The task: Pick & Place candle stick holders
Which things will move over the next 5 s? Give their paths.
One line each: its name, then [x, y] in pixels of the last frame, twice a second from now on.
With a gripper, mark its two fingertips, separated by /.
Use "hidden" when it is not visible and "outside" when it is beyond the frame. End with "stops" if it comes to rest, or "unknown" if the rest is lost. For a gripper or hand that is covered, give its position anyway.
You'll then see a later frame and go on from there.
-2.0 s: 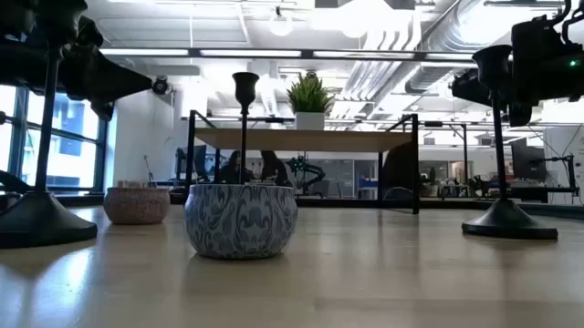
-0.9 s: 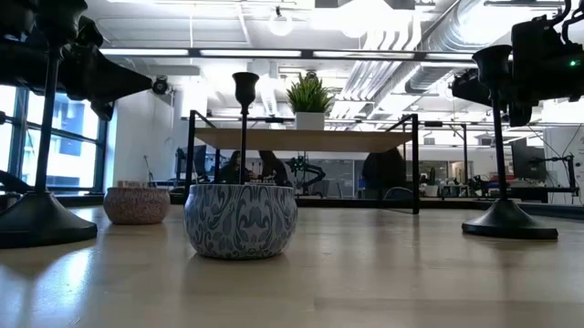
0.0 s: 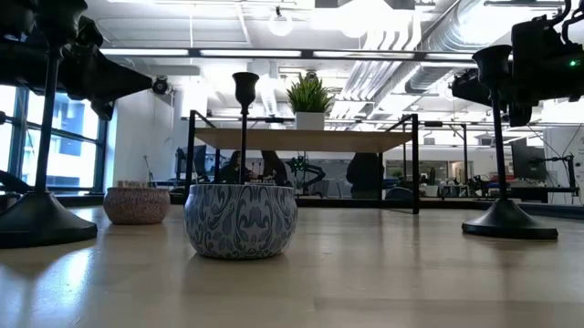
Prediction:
robot's left gripper: [153, 83]/[153, 83] [150, 85]/[150, 85] [157, 92]/[157, 85] [158, 95]/[157, 76] [158, 62]/[154, 41] [157, 66]/[157, 46] [157, 67]/[157, 47] [157, 67]/[157, 46] [158, 66]/[156, 43] [158, 64]/[155, 41] [158, 72]/[154, 48]
robot's right gripper: [453, 91]/[453, 92] [453, 91]/[453, 92] [453, 91]/[453, 92] [453, 91]/[453, 92] [453, 83]/[453, 83] [456, 81]/[456, 82] [454, 71]/[458, 89] outside outside outside/[496, 20] [480, 29]/[490, 52]

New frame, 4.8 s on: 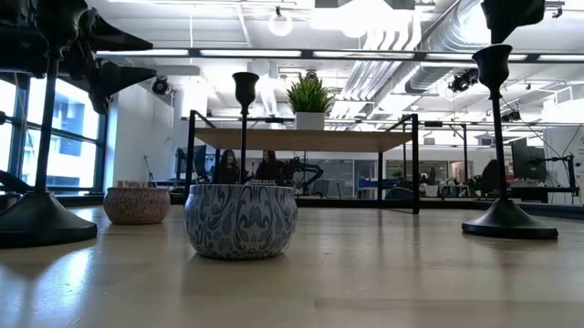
robot's left gripper: [158, 71]/[154, 47] [158, 72]/[154, 48] [157, 68]/[150, 43] [156, 67]/[148, 41] [156, 71]/[148, 46] [156, 77]/[148, 53] [155, 84]/[149, 61] stops
robot's right gripper: [490, 21]/[496, 45] [476, 33]/[490, 53] [448, 17]/[458, 39] [434, 10]/[445, 33] [431, 1]/[446, 40] [439, 0]/[456, 46] [457, 1]/[474, 42] [477, 34]/[498, 63] [481, 51]/[500, 76] [486, 57]/[510, 78] [484, 51]/[502, 77]

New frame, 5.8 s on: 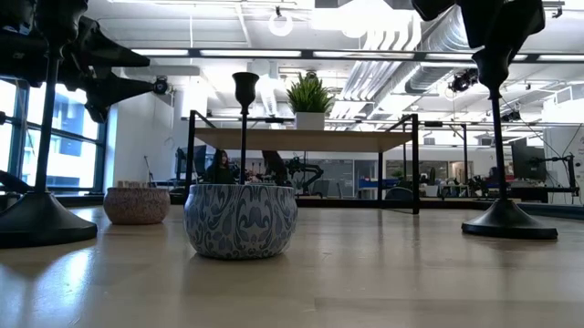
black candlestick holder: [505, 144] [505, 144] [505, 144] [505, 144] [504, 144] [504, 143] [505, 143] [518, 141] [475, 99] [358, 17] [359, 2]
robot's right gripper: [478, 50]/[496, 77] [480, 52]/[497, 78] [484, 58]/[499, 82] [488, 66]/[502, 88] [494, 70]/[505, 87] [495, 81]/[500, 88] [497, 80]/[502, 88] [510, 78]/[513, 86] [500, 33]/[506, 46] outside outside

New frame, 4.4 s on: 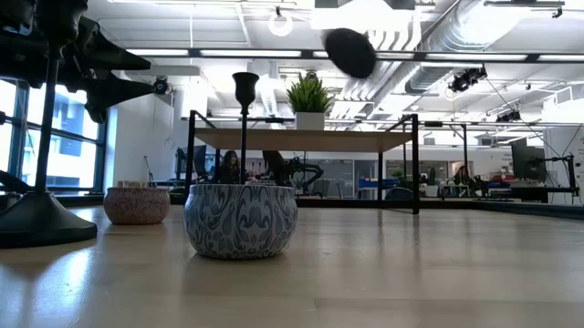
black candlestick holder: [367, 27] [353, 2] [374, 8] [381, 27] [380, 49] [378, 71] [372, 80] [372, 87] [375, 95] [371, 101] [367, 104]
robot's left gripper: [156, 88]/[152, 67] [156, 88]/[153, 68] [156, 89]/[154, 68] [156, 90]/[156, 72] [156, 92]/[156, 74] [155, 95]/[155, 77] stops
robot's right gripper: outside outside outside [388, 14]/[393, 18] [377, 40]/[383, 44] [384, 42]/[389, 45] [380, 55]/[385, 58] [382, 70]/[387, 73] [383, 74]/[388, 77] [380, 74]/[389, 79] [383, 63]/[392, 68]

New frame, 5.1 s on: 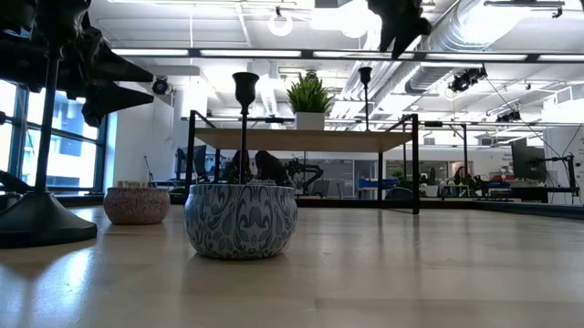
robot's left gripper: [155, 97]/[154, 78] [150, 72]/[138, 45] [151, 29]/[142, 6] [154, 53]/[141, 39] [140, 71]/[132, 52] [140, 78]/[130, 44] [140, 89]/[149, 60] [118, 140]/[142, 127] [127, 150]/[153, 138] [137, 151]/[164, 137] [150, 150]/[171, 139]
robot's right gripper: [385, 51]/[395, 58] outside outside/[410, 10] outside/[399, 21] outside/[398, 5] outside/[399, 1] outside/[397, 5] outside/[398, 2] stops

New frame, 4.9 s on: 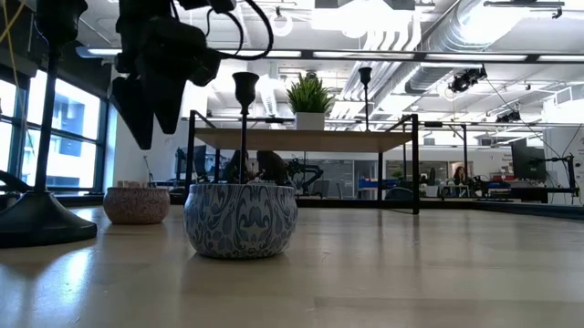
robot's left gripper: [150, 149]/[172, 136] [150, 157]/[165, 147] [148, 168]/[161, 159] [148, 170]/[163, 161] [136, 177]/[151, 169] [137, 182]/[157, 174] [128, 182]/[159, 174] [132, 191]/[162, 189] [133, 199]/[162, 199] stops

